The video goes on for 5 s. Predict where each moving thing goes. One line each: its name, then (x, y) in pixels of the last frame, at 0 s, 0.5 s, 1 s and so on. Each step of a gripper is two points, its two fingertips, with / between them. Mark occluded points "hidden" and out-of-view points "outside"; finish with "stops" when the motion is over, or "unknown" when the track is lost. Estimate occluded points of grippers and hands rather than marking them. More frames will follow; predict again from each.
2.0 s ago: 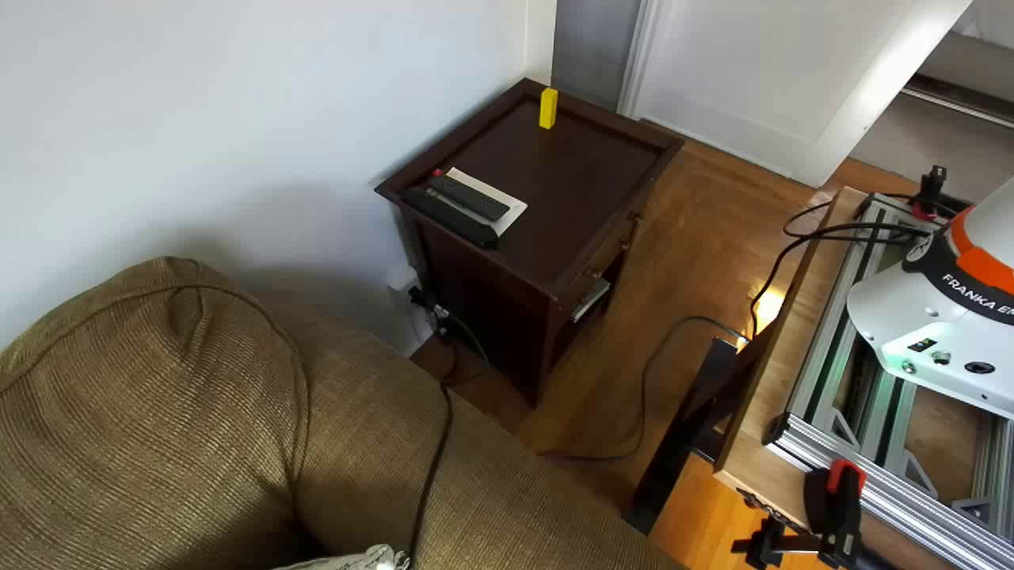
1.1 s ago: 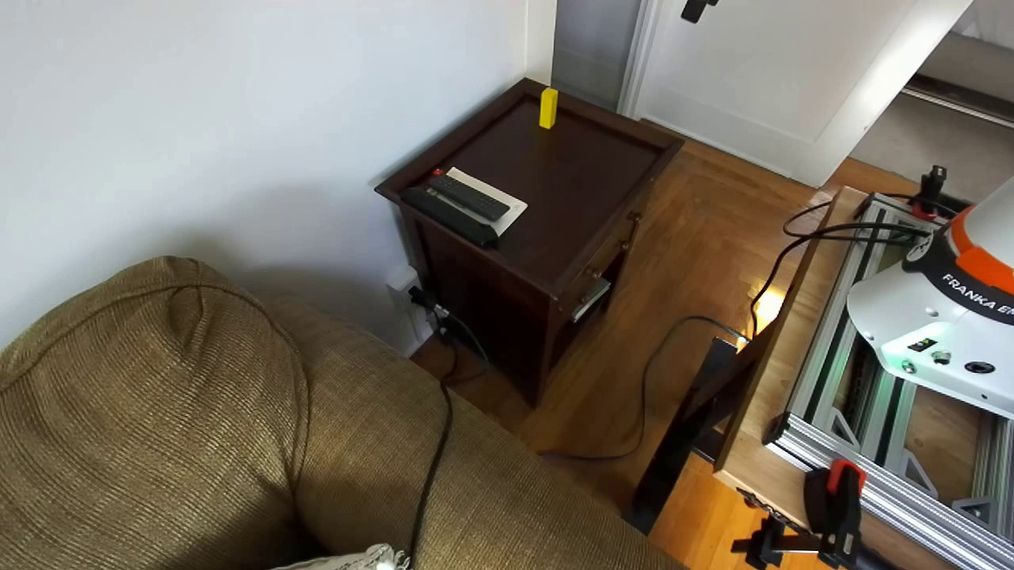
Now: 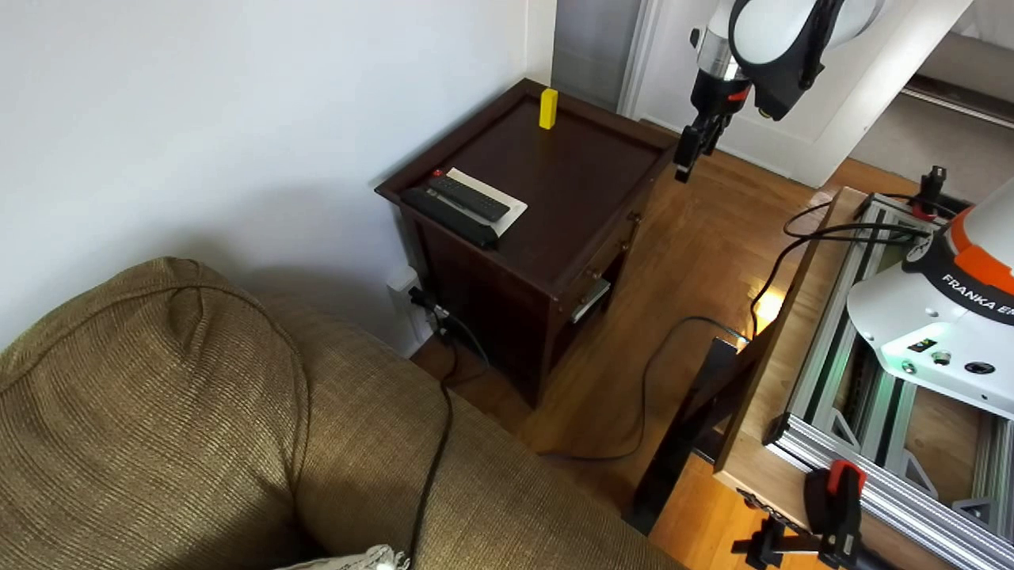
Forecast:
gripper: (704, 154)/(682, 179) (704, 174)/(685, 201) (701, 175)/(682, 202) (697, 195)/(672, 219) (690, 202)/(666, 226) (681, 207)/(659, 232) (670, 203)/(649, 227) (656, 210)/(645, 223) (648, 210)/(635, 227) (642, 214)/(633, 226) (641, 216)/(635, 224)

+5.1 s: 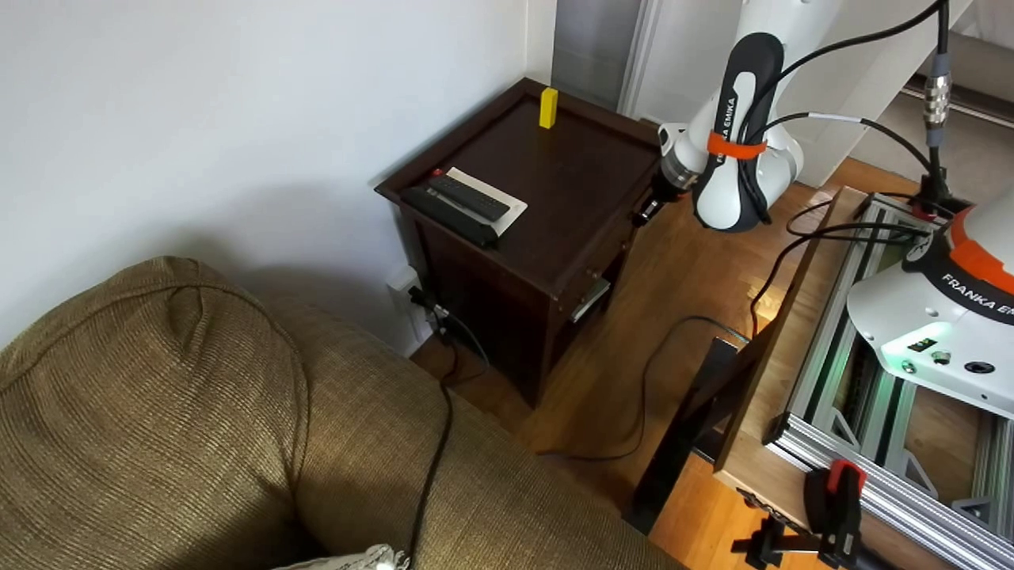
dark wooden drawer: (566, 225) (567, 226) (587, 237) (607, 248) (625, 258) (632, 263) stops
gripper: (641, 216)/(635, 225) (643, 217)/(638, 226) (664, 227)/(658, 236) (688, 238)/(683, 248) (706, 247)/(701, 256) (713, 250)/(708, 260) (758, 253)/(748, 275) (763, 238)/(749, 265) (769, 220)/(758, 245) (764, 196)/(754, 218) (750, 183)/(738, 203)

